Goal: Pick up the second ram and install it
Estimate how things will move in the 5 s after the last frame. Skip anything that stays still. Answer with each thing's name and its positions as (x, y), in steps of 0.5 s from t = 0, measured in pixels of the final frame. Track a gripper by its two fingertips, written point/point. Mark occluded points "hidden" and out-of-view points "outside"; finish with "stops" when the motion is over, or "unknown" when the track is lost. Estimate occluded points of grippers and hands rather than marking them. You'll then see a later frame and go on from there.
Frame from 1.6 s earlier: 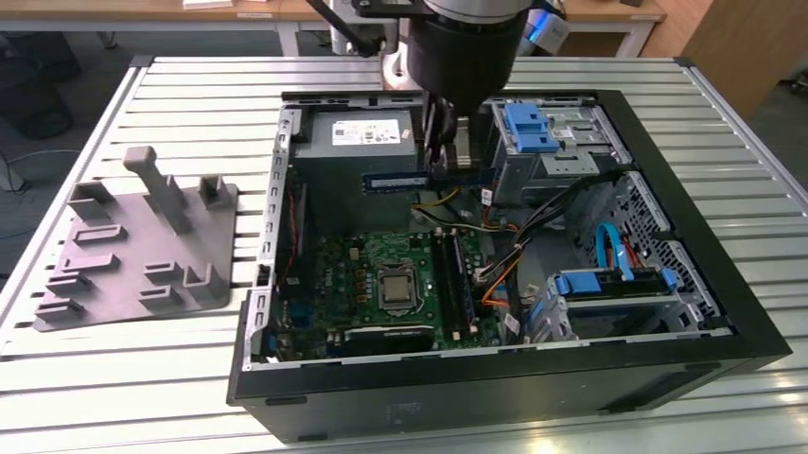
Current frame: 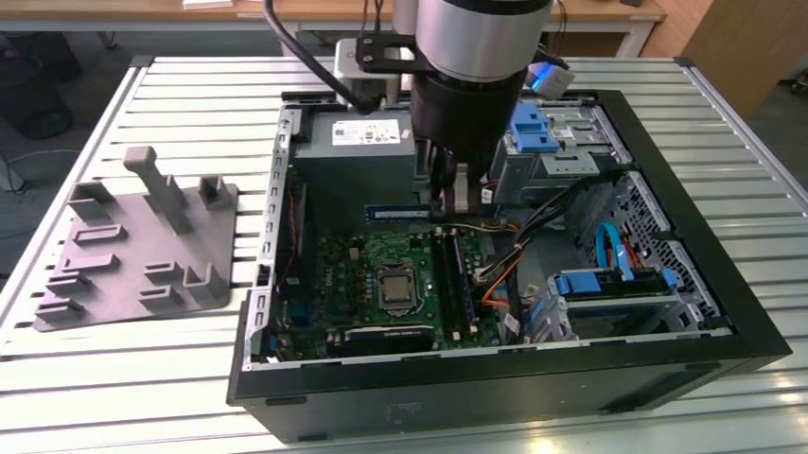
blue RAM stick: (431, 212) (431, 219) (432, 226) (433, 234) (434, 241) stops
gripper: (438, 221)/(439, 225) (438, 229)/(439, 232) (439, 237)/(439, 241) (439, 246)/(439, 249) stops

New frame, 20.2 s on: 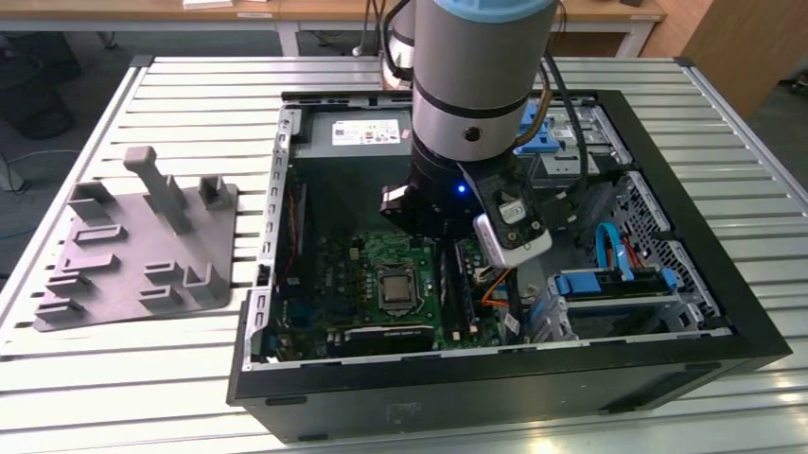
blue RAM stick: (444, 256) (444, 257) (443, 259) (443, 260) (443, 264) (443, 268) stops
gripper: (446, 255)/(442, 255) (445, 257)/(442, 257) (445, 258)/(441, 258) (445, 260)/(441, 260) (444, 264)/(440, 264) (444, 268)/(440, 268) stops

